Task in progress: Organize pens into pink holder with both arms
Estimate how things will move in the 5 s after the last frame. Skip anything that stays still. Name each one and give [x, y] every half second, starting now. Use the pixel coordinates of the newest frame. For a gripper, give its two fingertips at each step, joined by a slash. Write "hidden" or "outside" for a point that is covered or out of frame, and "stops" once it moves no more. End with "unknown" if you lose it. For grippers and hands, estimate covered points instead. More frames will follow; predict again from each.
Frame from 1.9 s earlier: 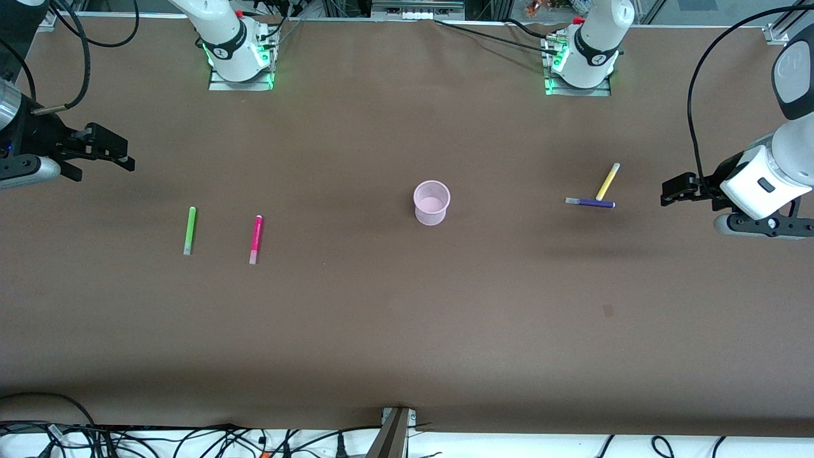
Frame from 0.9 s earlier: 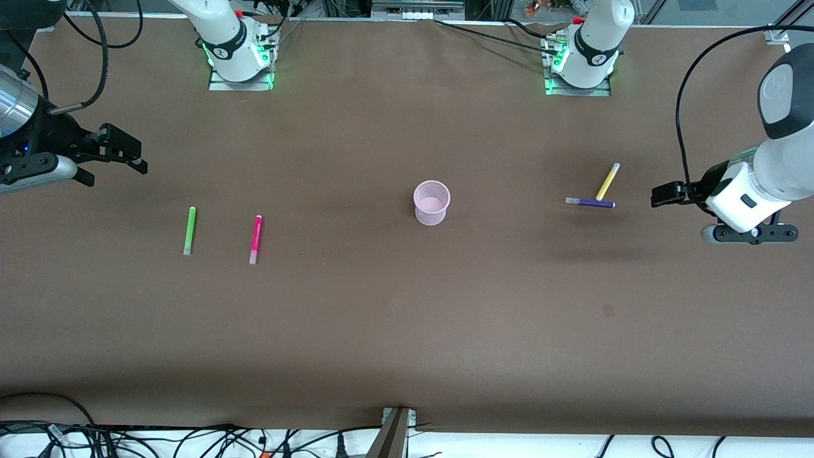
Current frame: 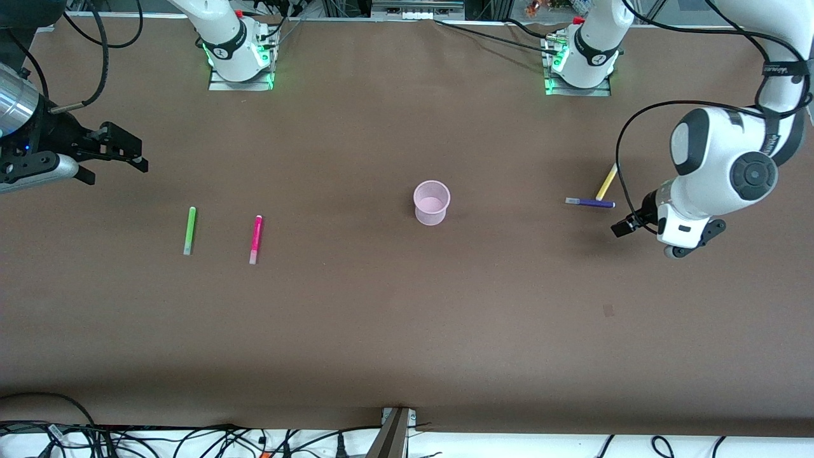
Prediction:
purple pen: [590, 202] [590, 202] [590, 202] [590, 202] [590, 202] [590, 202] [590, 202] [591, 202] [590, 210] [559, 222] [487, 212]
robot's left gripper: [615, 229]/[644, 210] [604, 227]/[628, 206] [605, 227]/[626, 203] [597, 225]/[617, 201] [588, 220]/[607, 197] [589, 219]/[607, 198] [593, 218]/[612, 198] [593, 217]/[608, 202] [597, 217]/[601, 213] [574, 243]/[578, 238] [492, 228]/[497, 223]
robot's right gripper: [96, 180]/[144, 168] [96, 179]/[145, 168] [92, 179]/[140, 169] [90, 179]/[138, 169] [114, 192]/[159, 183] [136, 207]/[177, 200] [166, 211]/[203, 207] [225, 225]/[257, 224] [234, 223]/[260, 222] [245, 222]/[269, 222] [250, 223]/[271, 223]

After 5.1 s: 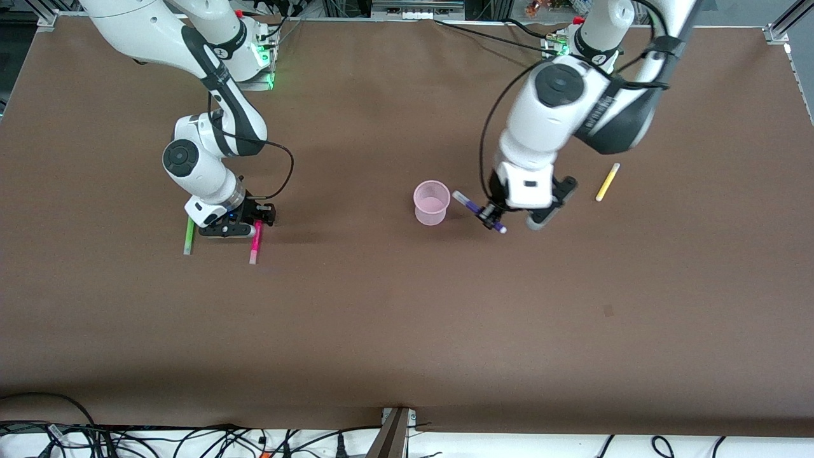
purple pen: [480, 211] [454, 199] [445, 197] [441, 203] [435, 203] stops
pink pen: [256, 239] [256, 239] [256, 239] [257, 240] [251, 242] [246, 237] [265, 224] [298, 211] [377, 198] [436, 184] [432, 182]
robot's left gripper: [485, 225]/[490, 220] [461, 211]/[466, 206] [455, 208]/[460, 204] [453, 215]/[458, 211] [447, 212]/[452, 207] [438, 220]/[461, 200] [455, 233]/[489, 209] [521, 244]/[563, 225] [616, 251]/[663, 242] [662, 244]/[710, 242] [678, 223]/[724, 224]
robot's right gripper: [251, 224]/[270, 223] [255, 224]/[268, 223] [256, 224]/[264, 224] [257, 225]/[263, 225] [251, 226]/[257, 226] [237, 218]/[244, 218] [243, 204]/[249, 205] [301, 188]/[305, 191] [388, 176]/[392, 180] [443, 164]/[446, 168] [439, 162]/[442, 166]

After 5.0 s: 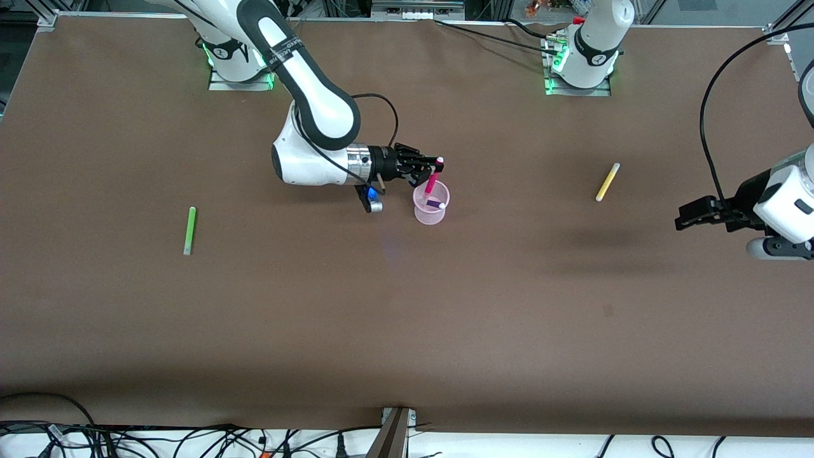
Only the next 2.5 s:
robot's left gripper: [678, 225]/[724, 226] [656, 213]/[703, 216] [674, 214]/[724, 218] [682, 209]/[734, 213] [680, 202]/[732, 206] [681, 196]/[734, 201]
robot's right gripper: [439, 162]/[442, 167] [440, 161]/[443, 166] [436, 167]/[439, 171] [432, 169]/[438, 176] [420, 175]/[436, 191] [345, 188]/[372, 193]

